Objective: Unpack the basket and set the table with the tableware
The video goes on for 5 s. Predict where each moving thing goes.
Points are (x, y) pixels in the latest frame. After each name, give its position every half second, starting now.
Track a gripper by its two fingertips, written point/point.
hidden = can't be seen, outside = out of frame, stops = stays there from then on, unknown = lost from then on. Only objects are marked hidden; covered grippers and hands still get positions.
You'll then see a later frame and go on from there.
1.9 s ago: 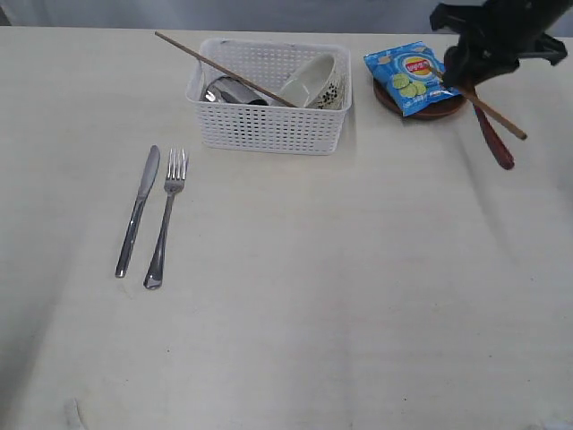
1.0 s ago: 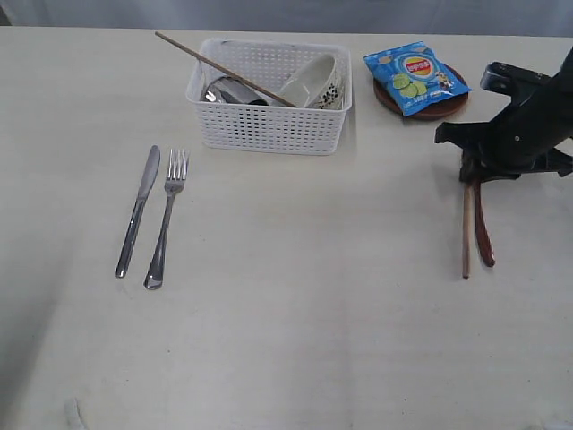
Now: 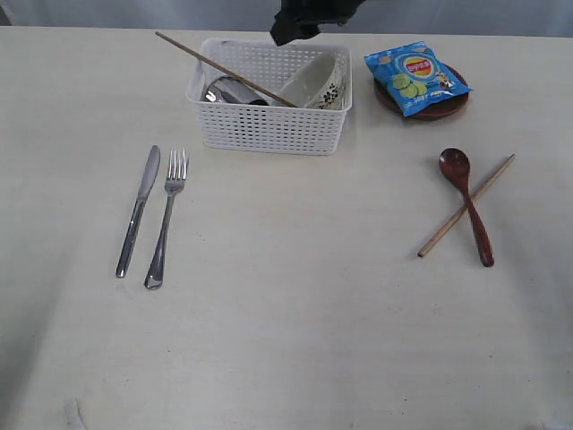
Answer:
wooden chopstick: (227, 71) (227, 71) (227, 71) (227, 64) (243, 38) (344, 10) (471, 30) (498, 156) (495, 173) (505, 197) (514, 209)
robot's right gripper: (272, 43)/(298, 29) (234, 65)/(253, 48) (220, 78)/(236, 62) (215, 65)/(216, 64) (207, 17)/(209, 15) outside outside (485, 159)/(489, 160) (489, 175)/(493, 177) (486, 162)/(511, 169) (468, 65)/(507, 81)

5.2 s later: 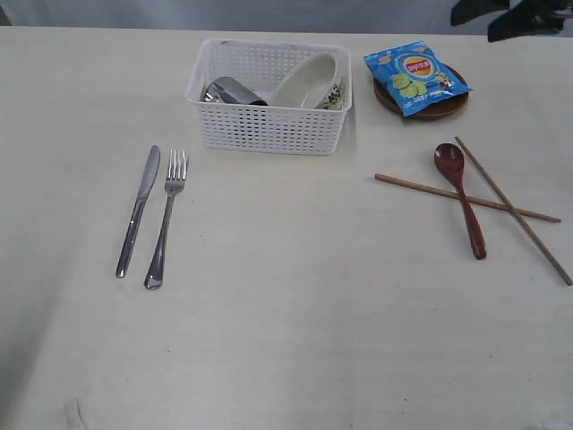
white ceramic bowl: (312, 89) (312, 89) (306, 85) (308, 76) (307, 77) (267, 96) (236, 135) (241, 251) (242, 244) (242, 239) (242, 239)
steel cup: (235, 100) (235, 100) (232, 101) (236, 100) (257, 98) (272, 96) (281, 94) (272, 96) stops
white plastic basket: (269, 97) (269, 97) (267, 97) (272, 96) (286, 93) stops
robot's right gripper: (445, 17)/(481, 34) (321, 11)/(358, 19) (312, 64)/(348, 65) (336, 62)/(338, 62) outside outside (260, 94)/(262, 94) (270, 216)/(271, 216) (262, 198)/(274, 197) (290, 20)/(318, 22) (280, 61)/(326, 64)

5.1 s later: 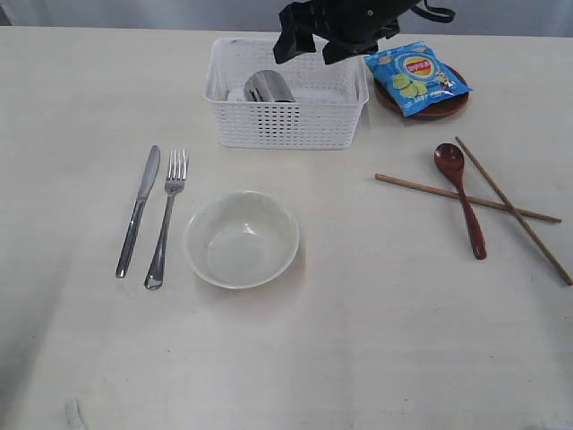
steel cup: (270, 96) (270, 96) (274, 95) (276, 66) (290, 23) (331, 23) (377, 117) (361, 168) (343, 185) stops
robot's right gripper: (274, 55)/(320, 57) (239, 75)/(285, 67) (246, 115)/(290, 105) (241, 79)/(281, 70) outside (288, 35)/(339, 23) (332, 138)/(383, 121) (325, 176)/(370, 159) (311, 198)/(354, 181) (310, 197)/(353, 180) (312, 180)/(355, 160)

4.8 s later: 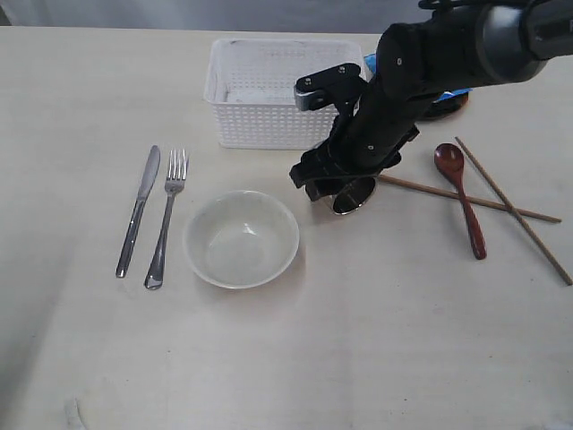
wooden chopstick: (467, 198) (467, 198) (467, 198) (467, 198) (468, 198) (470, 200) (472, 201) (474, 202) (475, 203) (477, 204) (479, 206)
wooden chopstick: (514, 211) (514, 211) (514, 211) (514, 211) (514, 211) (513, 214) (513, 217) (512, 220) (511, 223) (511, 225) (512, 229)
steel cup: (343, 185) (345, 190) (343, 188) (342, 185) (343, 182) (356, 171) (368, 161) (375, 155) (378, 153) (369, 128) (323, 47)
robot's right gripper: (312, 195)/(355, 176) (313, 202)/(355, 183) (311, 207)/(355, 186) (315, 160)/(364, 137) (365, 191)/(408, 180) (363, 176)/(401, 196) (355, 179)/(389, 200) (340, 170)/(373, 188) (360, 159)/(395, 176) (386, 134)/(391, 137) (338, 10)/(341, 12)

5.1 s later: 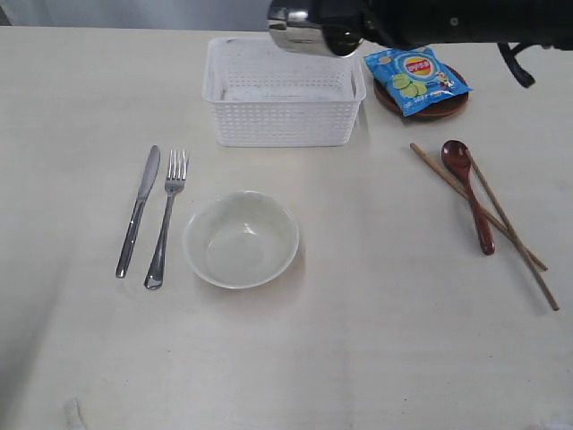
steel cup: (313, 30) (264, 50) (214, 69) (165, 89) (201, 74) (191, 82) (180, 101) (177, 104) (182, 107) stops
white plastic basket: (285, 91) (285, 91) (285, 91) (285, 91) (307, 88) (316, 87) stops
robot's right gripper: (308, 10)/(312, 12) (141, 56)/(146, 55) (112, 92)/(116, 90) (141, 93)/(145, 91) (177, 77)/(181, 75) (171, 81)/(175, 80) (158, 111)/(162, 109) (156, 107)/(159, 105) (160, 113)/(163, 111) (149, 116)/(168, 106) (141, 104)/(163, 94)

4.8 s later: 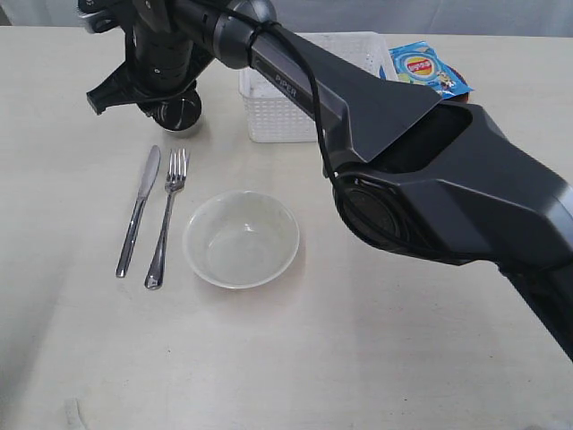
steel cup: (177, 110) (180, 107) (200, 106) (198, 108) (196, 110) (175, 100) (173, 103) (169, 102) stops
robot's right gripper: (143, 111)/(165, 101) (152, 89)/(174, 79) (157, 95)/(179, 86) (157, 100)/(179, 91) (166, 106)/(171, 104) (145, 95)/(150, 93) (143, 100)/(148, 98) (130, 103)/(155, 91) (122, 32)/(137, 26) outside outside

